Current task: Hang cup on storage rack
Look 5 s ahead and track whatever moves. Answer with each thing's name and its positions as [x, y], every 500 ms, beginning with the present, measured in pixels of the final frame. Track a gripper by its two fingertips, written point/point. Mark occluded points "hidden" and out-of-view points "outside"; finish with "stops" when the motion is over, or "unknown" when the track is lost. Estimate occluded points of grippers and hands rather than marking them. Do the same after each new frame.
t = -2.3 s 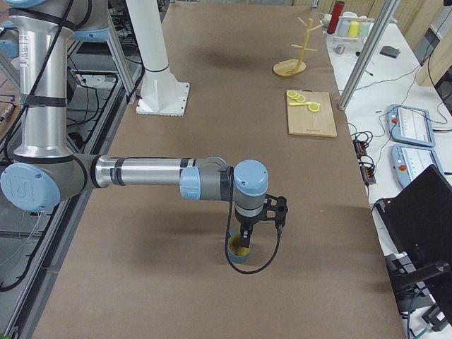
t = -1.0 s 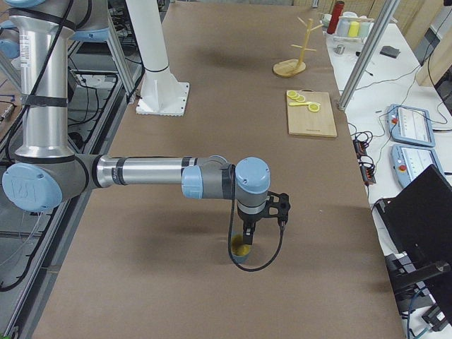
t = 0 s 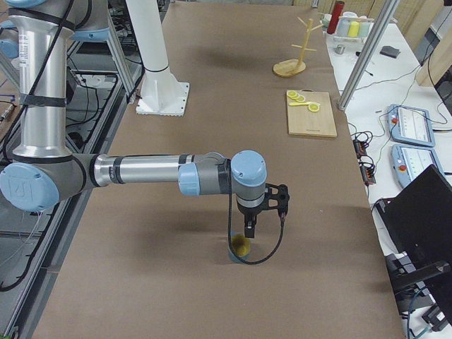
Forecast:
blue mug with yellow interior: [239, 248] [239, 248] [239, 248] [239, 248] [239, 248] [239, 248] [239, 247] [239, 247] [239, 246] [247, 226] [255, 201]
robot's right gripper: [253, 207]/[251, 233] [252, 208]/[250, 234] [251, 214]/[250, 240] [243, 225]/[240, 251] [243, 237]/[240, 262] [247, 242]/[243, 267] [245, 243]/[242, 267] [241, 250]/[239, 264] [241, 256]/[240, 257] [248, 244]/[248, 245] [259, 203]/[259, 204]

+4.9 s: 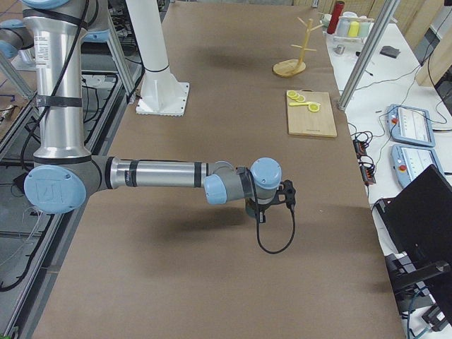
blue mug with yellow interior: [255, 205] [257, 168] [258, 131] [253, 114] [246, 106] [239, 97] [237, 94] stops
robot's left gripper: outside outside outside outside outside outside outside outside outside [267, 7]/[262, 8] [270, 19]/[262, 21]
robot's right gripper: [258, 208]/[258, 209] [263, 158]/[264, 158] [258, 119]/[259, 120] [247, 105]/[247, 106] [241, 101]/[241, 102] [238, 97]/[238, 98] [238, 96]/[238, 97] [239, 85]/[241, 95] [248, 83]/[250, 98] [256, 101]/[258, 117] [260, 124]/[262, 140]

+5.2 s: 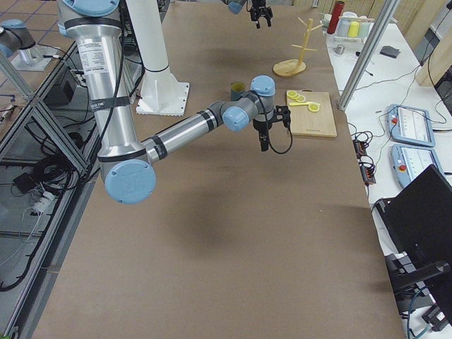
robot's left gripper: [270, 27]/[260, 29] [264, 46]/[251, 47] [253, 61]/[240, 61] [248, 70]/[236, 70] [237, 78]/[224, 79] [234, 82]/[221, 83] [235, 85]/[222, 86] [236, 85]/[224, 87] [236, 86]/[225, 88] stops
robot's right gripper: [261, 132]/[264, 149] [263, 150]/[266, 168] [264, 155]/[266, 174] [265, 162]/[268, 181] [265, 164]/[269, 182] [268, 176]/[273, 196] [270, 183]/[275, 204] stops

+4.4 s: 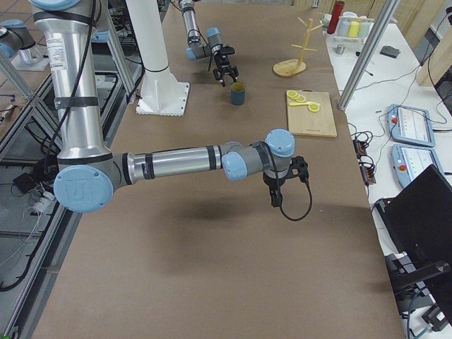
blue mug with yellow interior: [238, 93] [237, 93] [237, 93] [237, 89] [238, 85] [246, 77] [262, 65] [277, 54] [282, 47] [287, 41] [292, 35]
robot's left gripper: [236, 87]/[225, 89] [235, 88]/[226, 90] [231, 89]/[228, 89] [230, 87]/[227, 87] [229, 83]/[226, 82] [240, 73]/[237, 72] [257, 61]/[256, 59] [273, 46]/[273, 44] [282, 36]/[283, 34] [283, 34]/[285, 31] [286, 29]/[288, 25]

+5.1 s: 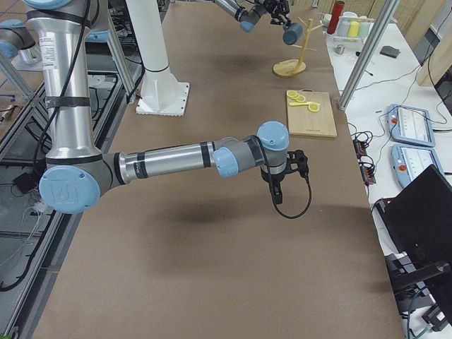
blue mug with yellow interior: [292, 34] [297, 33] [302, 32] [307, 32] [307, 32] [307, 32] [306, 33] [305, 34] stops
robot's left gripper: [287, 28]/[289, 25] [294, 24]/[296, 20] [300, 26]/[302, 23] [301, 26]/[303, 23] [301, 27]/[303, 23] [301, 28]/[303, 24] [300, 28]/[302, 25] [300, 29]/[302, 25] stops
robot's right gripper: [271, 180]/[276, 202] [268, 176]/[273, 198] [267, 177]/[273, 198] [267, 177]/[273, 198] [268, 176]/[273, 197] [268, 175]/[273, 196] stops

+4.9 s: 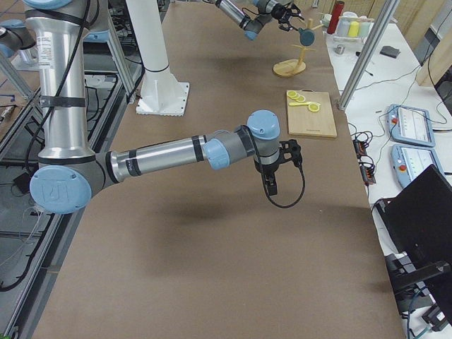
robot's left gripper: [298, 31]/[303, 24] [292, 31]/[300, 18] [287, 27]/[294, 11] [286, 25]/[289, 10] [284, 24]/[283, 14] [286, 18]/[283, 15] [289, 5]/[287, 6] outside outside outside/[270, 3] [265, 2]/[264, 5]
robot's right gripper: [266, 171]/[272, 193] [266, 171]/[272, 193] [266, 171]/[271, 193] [266, 172]/[271, 193] [267, 173]/[272, 195] [267, 174]/[273, 195] [268, 174]/[274, 195] [268, 174]/[274, 196] [268, 175]/[273, 197] [267, 177]/[272, 199] [264, 181]/[268, 203]

